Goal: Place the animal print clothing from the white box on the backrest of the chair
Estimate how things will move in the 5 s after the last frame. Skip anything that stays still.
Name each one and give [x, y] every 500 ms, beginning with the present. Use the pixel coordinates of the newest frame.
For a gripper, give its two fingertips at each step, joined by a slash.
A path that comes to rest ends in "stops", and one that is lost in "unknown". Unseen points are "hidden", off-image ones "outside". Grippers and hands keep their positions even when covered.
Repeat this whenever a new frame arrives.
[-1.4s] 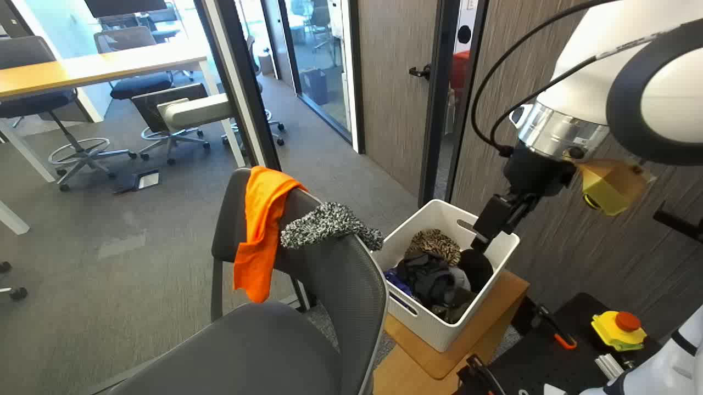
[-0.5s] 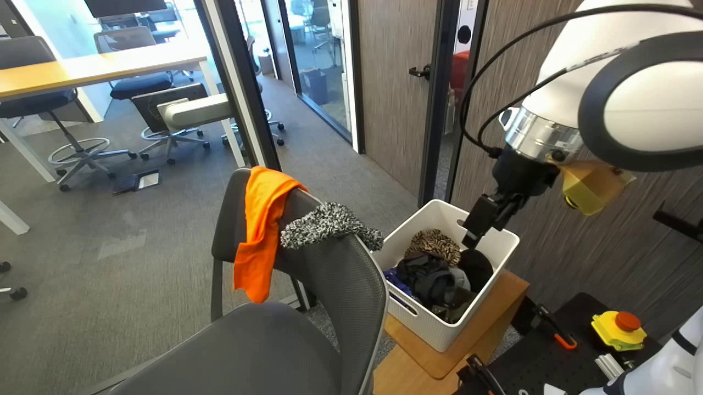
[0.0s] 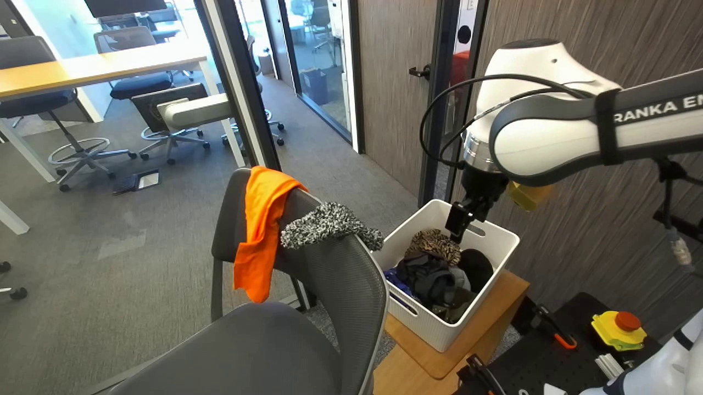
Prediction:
gripper: [479, 218]/[457, 239] [483, 224]/[468, 248] [479, 236]/[467, 258] [474, 247]/[465, 268] [472, 255]/[463, 273] [473, 253]/[464, 270] [472, 254]/[462, 271] [471, 256]/[462, 272] [468, 262]/[462, 271] [463, 269]/[462, 270] [458, 268]/[456, 269]

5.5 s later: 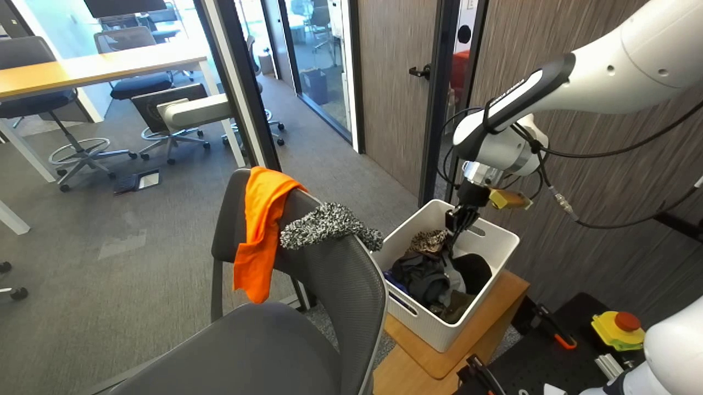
animal print clothing: [431, 244] [433, 233] [418, 215] [380, 190] [342, 164] [309, 154] [300, 202] [295, 241] [307, 241] [327, 241] [332, 240]
gripper: [452, 242]/[450, 242] [444, 211]/[442, 211] [422, 163]/[419, 163] [391, 96]/[387, 95] [326, 44]/[319, 42] [221, 37]/[211, 36] [162, 165]/[152, 169] [189, 275]/[182, 280] [218, 286]/[213, 290] [246, 276]/[232, 291] [262, 249]/[223, 292]

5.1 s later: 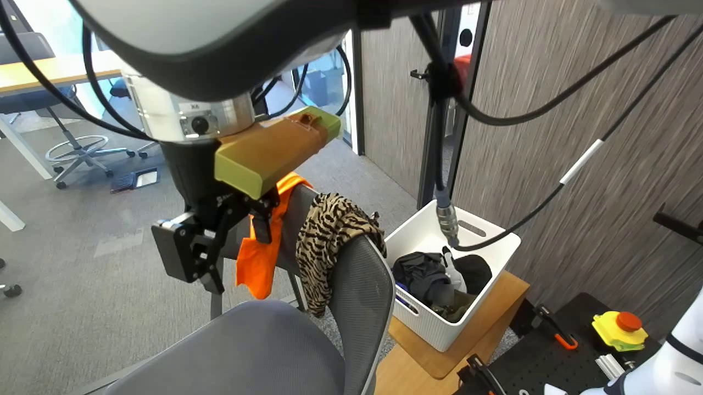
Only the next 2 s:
gripper: [263, 242]/[220, 286] [283, 154]/[224, 182] [379, 89]/[330, 97] [450, 134]/[415, 149] [537, 156]/[507, 177]

